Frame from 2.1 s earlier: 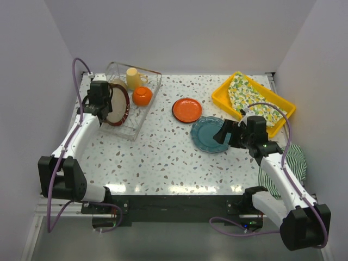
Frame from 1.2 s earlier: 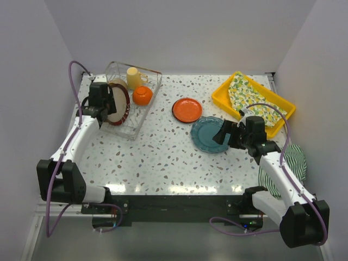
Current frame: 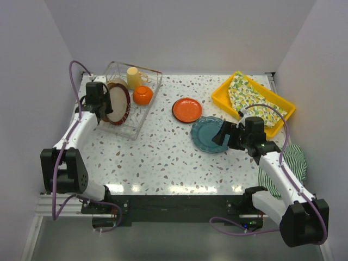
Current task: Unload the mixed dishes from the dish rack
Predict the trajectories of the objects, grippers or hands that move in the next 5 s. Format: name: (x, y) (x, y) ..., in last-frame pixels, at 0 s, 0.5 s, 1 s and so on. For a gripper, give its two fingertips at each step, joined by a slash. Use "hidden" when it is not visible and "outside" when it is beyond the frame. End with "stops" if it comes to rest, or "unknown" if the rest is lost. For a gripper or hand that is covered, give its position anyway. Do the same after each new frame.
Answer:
cream plate with dark red rim: (117, 104) (116, 100) (114, 97) (115, 93) (129, 94) (149, 107) (158, 112) (161, 114) (170, 127) (204, 123) (214, 130)
robot's left gripper: (104, 108)/(109, 107) (105, 107)/(109, 107) (101, 97)/(105, 98) (99, 94)/(103, 94) (112, 93)/(115, 93) (135, 112)/(137, 111) (144, 115)/(146, 114) (145, 118)/(146, 117) (137, 121)/(148, 117) (115, 111)/(134, 110) (108, 109)/(128, 111)
robot's right gripper: (213, 139)/(228, 142) (212, 139)/(228, 143) (212, 139)/(228, 143) (209, 138)/(223, 141) (200, 133)/(212, 136) (184, 123)/(192, 126) (172, 122)/(179, 124) (175, 121)/(176, 122) (183, 131)/(184, 132) (217, 129)/(218, 130) (223, 139)/(225, 141)

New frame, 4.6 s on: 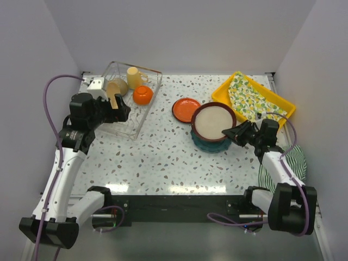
cream plate with dark red rim: (214, 122) (214, 134) stops
robot's left gripper: (110, 108)/(130, 108) (107, 110)/(128, 111) (107, 110)/(128, 111) (107, 110)/(128, 111) (108, 110)/(128, 112) (108, 110)/(128, 112) (108, 110)/(128, 112) (108, 110)/(128, 112) (107, 110)/(128, 112) (100, 110)/(122, 111) (91, 104)/(108, 104)
robot's right gripper: (223, 131)/(224, 133) (223, 141)/(224, 143) (224, 137)/(228, 143) (223, 139)/(232, 145) (218, 139)/(228, 145) (216, 139)/(227, 144) (225, 132)/(238, 136) (222, 136)/(236, 141) (218, 138)/(232, 141) (221, 131)/(237, 134) (217, 131)/(233, 135)

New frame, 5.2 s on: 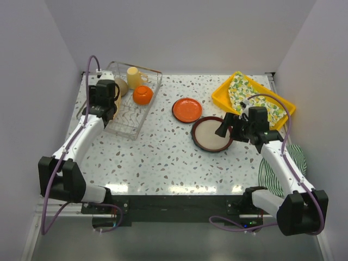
tan plate: (110, 101) hidden hidden hidden (124, 86) (152, 104) (179, 129) (186, 132) (192, 136) (199, 135) (207, 133)
robot's left gripper: (92, 102)/(103, 102) (94, 101)/(100, 101) (95, 100)/(95, 100) (90, 94)/(91, 94) (101, 89)/(102, 89) (131, 106)/(132, 106) (158, 129)/(159, 129) (164, 132)/(165, 132) (161, 130)/(169, 131) (133, 111)/(153, 115) (106, 109)/(130, 111)
robot's right gripper: (216, 132)/(231, 135) (215, 133)/(230, 137) (215, 133)/(230, 136) (214, 133)/(230, 136) (213, 131)/(228, 134) (207, 131)/(222, 132) (201, 131)/(216, 130) (203, 131)/(211, 131) (209, 132)/(210, 132) (216, 136)/(217, 136) (230, 128)/(231, 129)

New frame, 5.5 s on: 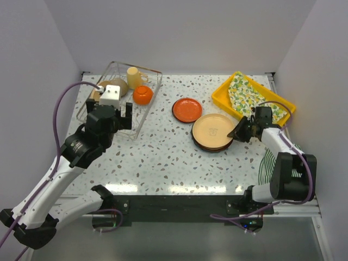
tan plate: (103, 100) (103, 100) (103, 100) (106, 101) (106, 101) (105, 97) (107, 84) (122, 85) (158, 112) (175, 125) (181, 131)
robot's left gripper: (103, 110)/(127, 113) (112, 108)/(135, 112) (97, 102)/(119, 103) (80, 97)/(100, 94) (88, 98)/(94, 98) (84, 95)/(86, 95) (84, 88)/(85, 88) (101, 84)/(103, 84) (140, 115)/(141, 115) (155, 127)/(157, 127) (162, 132)/(164, 132)
robot's right gripper: (228, 135)/(230, 137) (222, 133)/(235, 141) (223, 133)/(240, 138) (219, 131)/(236, 135) (217, 133)/(234, 136) (217, 132)/(233, 136) (217, 133)/(233, 136) (214, 131)/(229, 135) (206, 127)/(221, 129) (192, 131)/(207, 131) (198, 130)/(199, 130)

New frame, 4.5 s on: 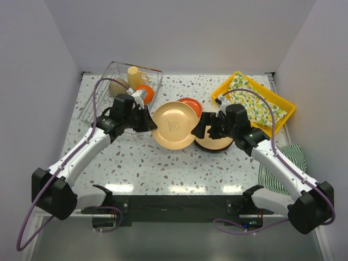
tan plate: (175, 125) (181, 131) (186, 131) (197, 128) (213, 122) (212, 128) (213, 132) stops
robot's left gripper: (155, 127)/(157, 127) (162, 132)/(164, 132) (148, 127)/(162, 128) (111, 111)/(133, 112) (98, 118)/(122, 118) (97, 120)/(121, 121) (101, 121)/(124, 124) (110, 121)/(132, 124) (126, 103)/(146, 104) (119, 95)/(137, 94) (124, 92)/(141, 88)
robot's right gripper: (192, 131)/(207, 131) (198, 130)/(200, 130) (203, 130)/(204, 130) (216, 127)/(217, 127) (228, 127)/(229, 127) (224, 131)/(231, 135) (225, 134)/(236, 138) (218, 133)/(235, 136) (213, 132)/(230, 132) (211, 136)/(228, 136) (211, 136)/(229, 136)

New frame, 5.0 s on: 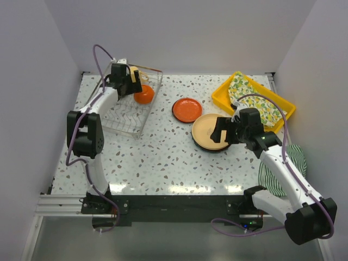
orange bowl: (144, 95) (144, 95) (144, 95) (144, 94) (145, 94) (145, 94) (144, 93) (143, 90) (141, 88) (147, 87) (162, 98)
robot's left gripper: (124, 92)/(140, 89) (130, 95)/(144, 88) (132, 96)/(144, 88) (134, 98)/(145, 89) (137, 98)/(146, 89) (136, 97)/(145, 89) (135, 95)/(143, 87) (135, 94)/(142, 87) (131, 88)/(140, 83) (136, 81)/(148, 83) (152, 89)/(163, 98)
robot's right gripper: (211, 136)/(229, 136) (212, 137)/(229, 137) (211, 137)/(229, 137) (210, 137)/(228, 137) (210, 137)/(227, 137) (209, 137)/(227, 137) (209, 137)/(227, 137) (209, 137)/(226, 136) (208, 135)/(226, 134) (206, 128)/(223, 127) (204, 120)/(221, 120)

